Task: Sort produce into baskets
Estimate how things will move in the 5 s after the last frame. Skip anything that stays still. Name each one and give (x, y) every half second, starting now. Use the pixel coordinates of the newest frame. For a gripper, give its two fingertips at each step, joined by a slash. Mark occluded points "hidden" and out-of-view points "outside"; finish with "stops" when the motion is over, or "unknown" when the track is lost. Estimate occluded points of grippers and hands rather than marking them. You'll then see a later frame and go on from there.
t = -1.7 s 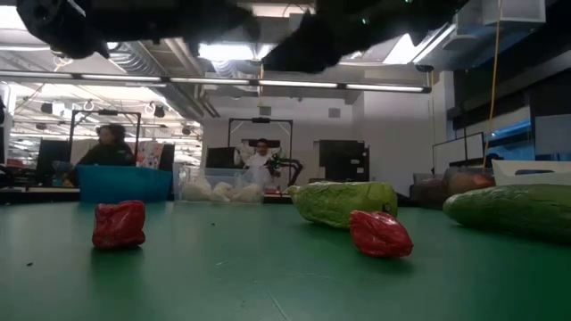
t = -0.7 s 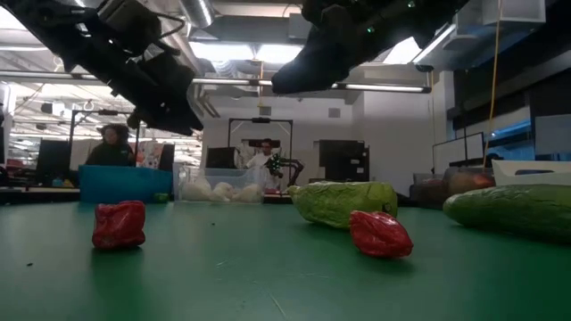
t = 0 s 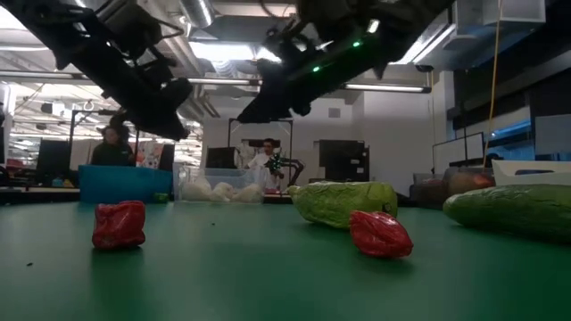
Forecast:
small green pepper: (161, 198) (161, 198) (161, 198) (161, 198) (161, 198) (160, 198) (160, 199) (169, 202) (174, 203) stops
robot's left gripper: (181, 139)/(186, 137) (176, 166)/(176, 166) (175, 189)/(175, 189) (165, 185)/(165, 185) (163, 185)/(163, 185) (161, 190)/(161, 190) (159, 198)/(159, 198) (164, 199)/(164, 199) (193, 122)/(193, 122) (168, 144)/(169, 140) (166, 180)/(176, 187)
robot's right gripper: (240, 118)/(241, 118) (237, 121)/(237, 121) (234, 119)/(234, 119) (234, 120)/(234, 120) (234, 120)/(234, 120) (233, 121)/(233, 121) (233, 121)/(233, 121) (232, 120)/(232, 120) (266, 61)/(266, 61) (334, 51)/(334, 51) (339, 58)/(339, 58)

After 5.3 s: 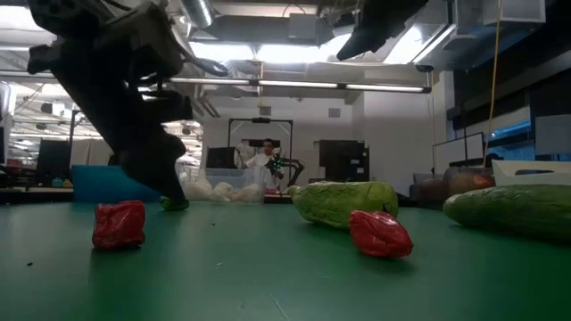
small green pepper: (174, 203) (177, 204) (186, 178) hidden hidden hidden hidden hidden hidden hidden hidden
robot's left gripper: (171, 191)/(182, 201) (174, 204)/(183, 214) (184, 192)/(189, 194) (157, 124)/(163, 124) (124, 122)/(134, 123) (138, 126)/(155, 129) (194, 95)/(187, 78) (192, 78)/(153, 53) (182, 131)/(120, 110) (158, 213)/(81, 208) (154, 217)/(76, 214)
robot's right gripper: (339, 59)/(339, 59) (340, 59)/(340, 59) (339, 59)/(339, 59) (340, 59)/(340, 59) (340, 59)/(340, 59) (343, 59)/(343, 59) (350, 43)/(350, 43) stops

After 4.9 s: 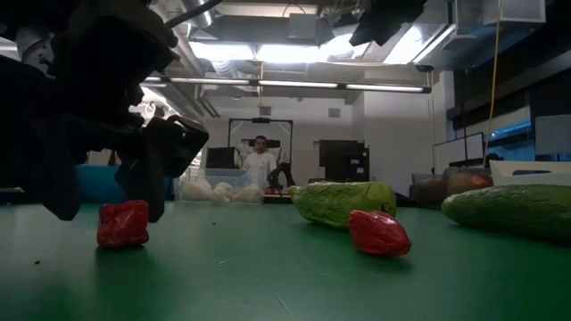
blocky red pepper: (123, 225) (123, 225) (128, 222) (194, 191) (225, 134) (202, 113) (161, 134) (148, 143) (137, 150) hidden hidden
robot's left gripper: (154, 217)/(76, 214) (147, 219)/(70, 217) (144, 217)/(104, 217) (198, 199)/(181, 195) (230, 132)/(228, 128) (201, 108)/(206, 108) (156, 130)/(162, 132) (142, 142)/(149, 144) (134, 146)/(142, 148) (129, 154)/(139, 156) (145, 157)/(157, 159)
robot's right gripper: (352, 44)/(352, 44) (353, 44)/(353, 44) (353, 45)/(353, 45) (353, 45)/(353, 45) (357, 49)/(357, 49) stops

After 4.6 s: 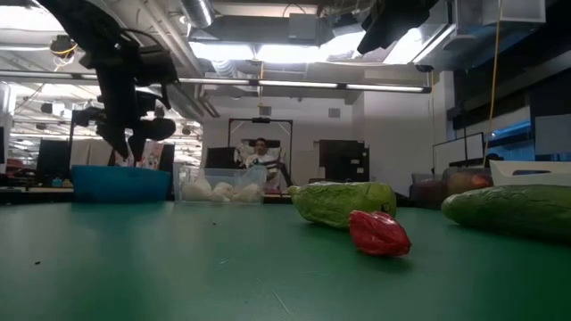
pointed red pepper: (379, 234) (379, 234) (379, 234) (379, 234) (379, 234) (379, 234) (376, 233) (365, 231) (363, 230) (364, 196) (336, 68)
robot's left gripper: (128, 157)/(139, 159) (160, 152)/(170, 152) (234, 76)/(231, 63) (280, 94)/(268, 86) (320, 60)/(295, 48) (377, 108)/(345, 103) (397, 200)/(361, 214) (388, 224)/(359, 241) (382, 229)/(360, 240) (379, 219)/(370, 221) (351, 61)/(349, 55)
robot's right gripper: (361, 52)/(361, 52) (361, 52)/(361, 52) (357, 51)/(357, 51) outside outside outside stops

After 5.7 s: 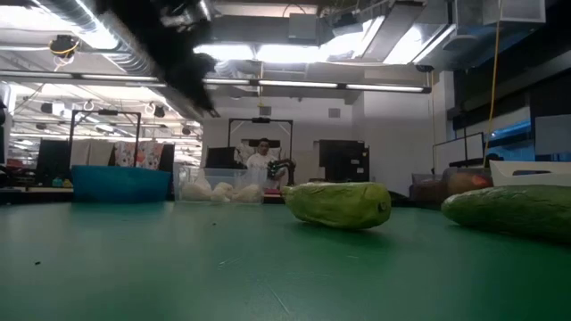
pointed red pepper: (208, 108) (141, 136) hidden hidden hidden hidden hidden hidden hidden hidden hidden
light green gourd: (338, 205) (340, 205) (339, 205) (339, 205) (339, 205) (339, 205) (339, 205) (339, 205) (342, 202) (344, 203) (355, 186)
robot's left gripper: (210, 105)/(213, 106) (144, 138)/(150, 139) (127, 149)/(140, 151) (199, 113)/(202, 100) (231, 65)/(218, 50) (286, 94)/(263, 84) (319, 149)/(295, 148) (321, 173)/(297, 177) (320, 195)/(294, 202) (318, 198)/(289, 203) (317, 200)/(301, 202)

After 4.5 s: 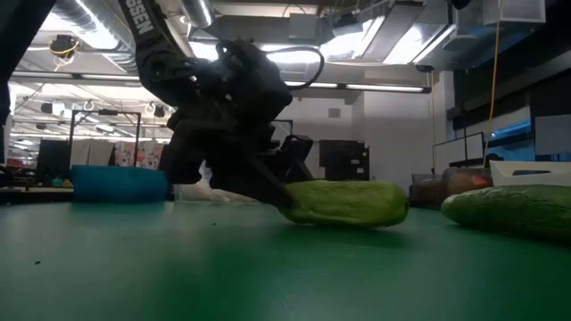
light green gourd: (344, 203) (355, 186) (356, 139) (323, 7) hidden hidden hidden hidden hidden hidden hidden
robot's left gripper: (318, 198)/(289, 203) (317, 200)/(301, 202) (337, 151)/(328, 143) outside outside outside outside outside outside outside (292, 45)/(285, 28)

